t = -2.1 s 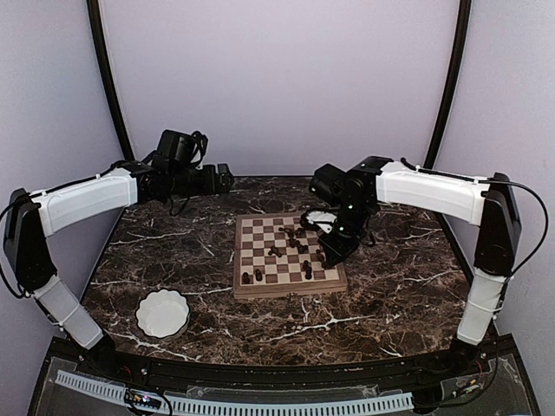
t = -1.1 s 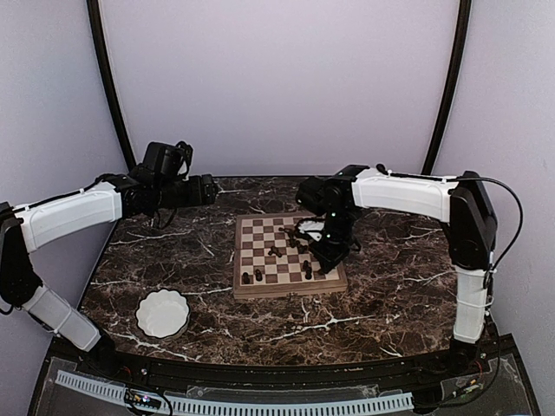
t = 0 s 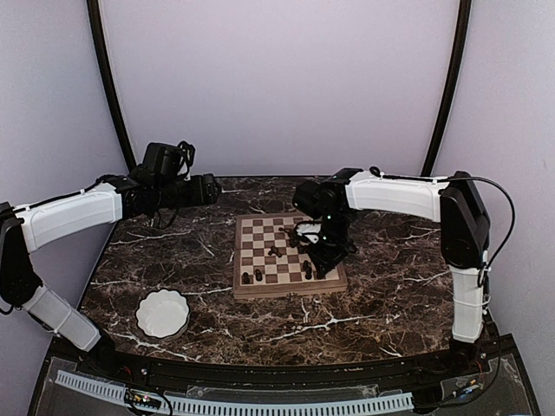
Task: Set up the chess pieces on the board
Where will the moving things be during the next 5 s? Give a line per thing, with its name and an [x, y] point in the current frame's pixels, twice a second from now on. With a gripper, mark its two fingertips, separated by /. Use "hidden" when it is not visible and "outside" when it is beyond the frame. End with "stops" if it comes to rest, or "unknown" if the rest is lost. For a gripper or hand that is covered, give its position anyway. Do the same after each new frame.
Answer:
dark chess pawn: hidden [320, 256] [320, 256] [320, 256] [311, 251] [299, 246] [291, 241] [289, 236] [281, 231] [271, 253] [259, 258]
dark chess rook: hidden [324, 263] [324, 263] [324, 263] [315, 256] [303, 248] [294, 243] [295, 243] [304, 256] [310, 259] [311, 258]
robot's left gripper: [193, 192]/[220, 188] [217, 211]/[239, 212] [227, 207]/[249, 210] [228, 211]/[249, 214] [231, 209]/[253, 212] [268, 212]/[279, 208] [285, 222]/[291, 218] [289, 229]/[291, 228] [278, 227]/[280, 227] [266, 247]/[268, 249] [258, 249]/[261, 251]
robot's right gripper: [321, 275]/[328, 270] [336, 229]/[344, 225] [323, 251]/[332, 247] [320, 262]/[326, 259] [312, 253]/[315, 251] [299, 229]/[302, 226] [292, 240]/[295, 237] [292, 239]/[294, 236] [306, 260]/[308, 257] [307, 259]/[309, 256] [310, 258]/[312, 255]

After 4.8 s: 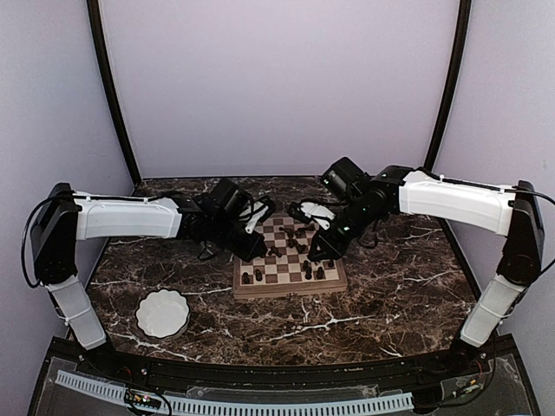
dark chess pawn: [263, 256] [251, 262] [248, 264] [246, 266] stops
dark chess rook: [311, 258] [311, 258] [311, 258] [311, 258] [310, 254] [299, 227] [316, 171] [317, 174] [318, 176] [313, 176] [313, 174]
robot's left gripper: [263, 249]/[265, 251] [251, 255]/[254, 256] [246, 262]/[249, 263] [244, 264]/[248, 266] [241, 263]/[249, 266] [251, 218]/[262, 222] [258, 171]/[269, 179] [289, 174]/[299, 185] [305, 179]/[315, 191] [307, 177]/[317, 187] [308, 175]/[316, 182]
robot's right gripper: [310, 258]/[312, 255] [310, 258]/[313, 255] [310, 258]/[313, 255] [310, 258]/[313, 255] [310, 258]/[312, 255] [300, 241]/[302, 239] [315, 166]/[317, 169] [318, 177]/[319, 181] [318, 175]/[318, 180] [313, 175]/[314, 180] [313, 174]/[313, 179]

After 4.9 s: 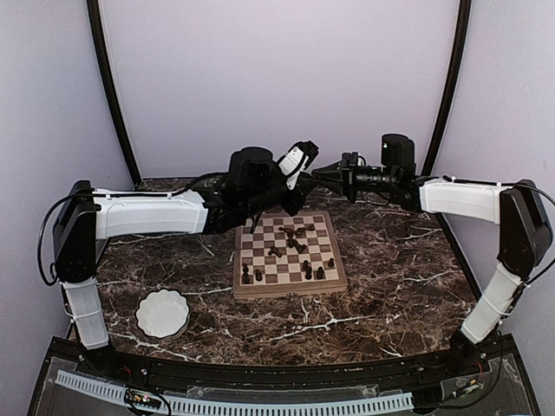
dark chess rook: [313, 174] [313, 172] [313, 172] [312, 172] [322, 183] [350, 229] [345, 260] [340, 268] [335, 273] stops
robot's left gripper: [308, 176]/[316, 183] [310, 176]/[314, 180] [310, 174]/[315, 179] [310, 174]/[315, 177] [319, 181]/[323, 184] [348, 223]/[351, 227] [344, 259]/[347, 262] [338, 265]/[342, 268] [334, 270]/[338, 273] stops
robot's right gripper: [313, 174]/[313, 179] [313, 173]/[313, 177] [313, 171]/[313, 176] [312, 173]/[313, 177] [348, 163]/[353, 178] [380, 198]/[390, 208] [383, 209]/[394, 218] stops

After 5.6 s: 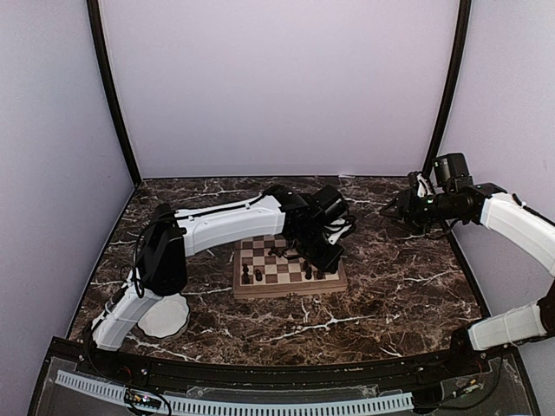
robot's left gripper: [331, 268]/[335, 271] [330, 270]/[334, 273] [329, 270]/[335, 274] [330, 269]/[338, 274] [331, 219]/[342, 225] [263, 209]/[275, 211] [263, 199]/[275, 200] [262, 201]/[275, 203] [261, 233]/[275, 235] [253, 236]/[267, 237] [221, 218]/[239, 218]
robot's right gripper: [381, 212]/[392, 221] [381, 213]/[391, 222] [380, 213]/[391, 222] [380, 214]/[391, 222] [381, 233]/[390, 237] [347, 277]/[348, 277] [332, 275]/[332, 275] [335, 272]/[337, 271] [329, 228]/[336, 227] [296, 231]/[306, 228] [280, 258]/[291, 252]

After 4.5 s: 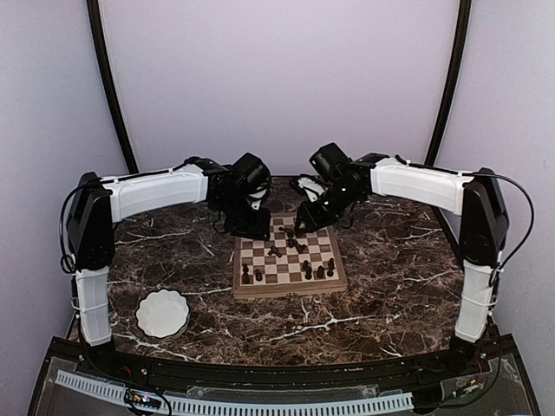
dark chess pawn: [272, 251] [272, 251] [271, 252] [269, 252] [279, 242] [274, 230] [276, 225] [276, 230] [277, 210] [275, 176] [279, 178]
dark chess pawn: [277, 253] [277, 253] [277, 254] [275, 255] [282, 246] [278, 235] [280, 229] [280, 233] stops
robot's left gripper: [253, 236]/[267, 237] [221, 218]/[239, 218] [222, 219]/[239, 219] [224, 222]/[241, 222] [235, 231]/[249, 230] [248, 232]/[258, 225] [270, 229]/[276, 221] [276, 230]/[278, 227] [272, 207]/[273, 204] [273, 176]/[274, 172] [278, 178]/[278, 175]
robot's right gripper: [296, 231]/[306, 228] [280, 258]/[291, 252] [276, 256]/[285, 251] [275, 258]/[277, 256] [282, 246]/[284, 246] [275, 234]/[277, 234] [278, 228]/[280, 227] [276, 235]/[278, 234] [304, 206]/[312, 208] [293, 188]/[297, 196] [283, 185]/[286, 193]

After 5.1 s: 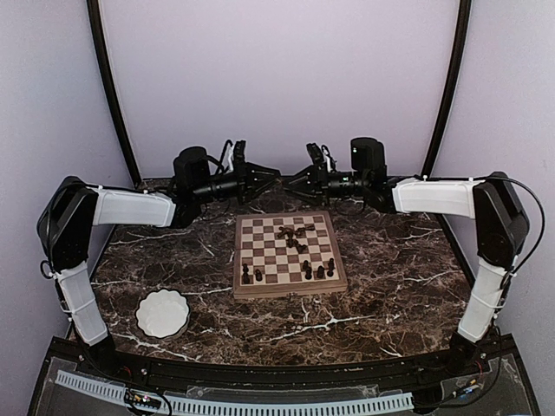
dark chess pawn: [280, 179] [282, 180] [284, 182] [291, 198] [304, 235] [317, 254] [317, 262] stops
robot's left gripper: [278, 178]/[279, 175] [279, 180]/[280, 177] [280, 181]/[281, 178] [247, 186]/[261, 176] [209, 213]/[231, 198] [214, 215]/[234, 199] [215, 215]/[235, 199] [216, 216]/[235, 199] [219, 217]/[239, 202] [229, 181]/[252, 180] [256, 212]/[272, 213]
robot's right gripper: [283, 186]/[286, 192] [282, 183]/[284, 187] [281, 186]/[282, 187] [287, 201]/[289, 201] [312, 242]/[314, 241] [320, 259]/[322, 258] [319, 263]/[321, 262] [317, 266]/[324, 262] [316, 261]/[323, 256] [327, 215]/[335, 212] [320, 231]/[328, 228]

